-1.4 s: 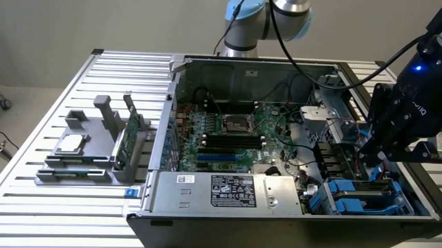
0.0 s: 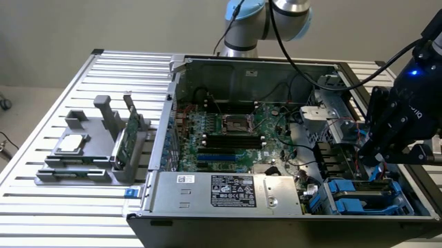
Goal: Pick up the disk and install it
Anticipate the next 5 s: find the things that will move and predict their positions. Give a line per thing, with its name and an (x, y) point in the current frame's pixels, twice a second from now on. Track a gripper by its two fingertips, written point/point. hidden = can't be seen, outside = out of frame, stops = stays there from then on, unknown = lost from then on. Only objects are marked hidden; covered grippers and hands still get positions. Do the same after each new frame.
gripper: (368, 168)/(364, 159) (368, 167)/(365, 160) (367, 166)/(366, 162) (368, 167)/(366, 163) (368, 171)/(367, 167) (367, 175)/(365, 172) (366, 179)/(364, 175) (366, 182)/(364, 178) stops

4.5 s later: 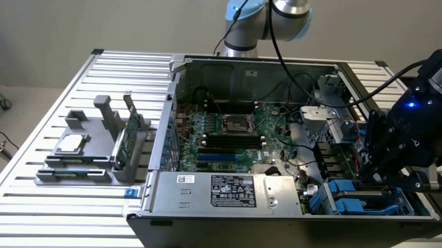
gripper: (365, 184)/(364, 180) (365, 184)/(363, 181) (365, 185)/(364, 181) (365, 185)/(363, 181) (364, 185)/(362, 181) (363, 186)/(362, 182) (365, 189)/(361, 181) (369, 190)/(363, 177) (366, 189)/(361, 176) (358, 185)/(353, 172) (356, 185)/(352, 172)

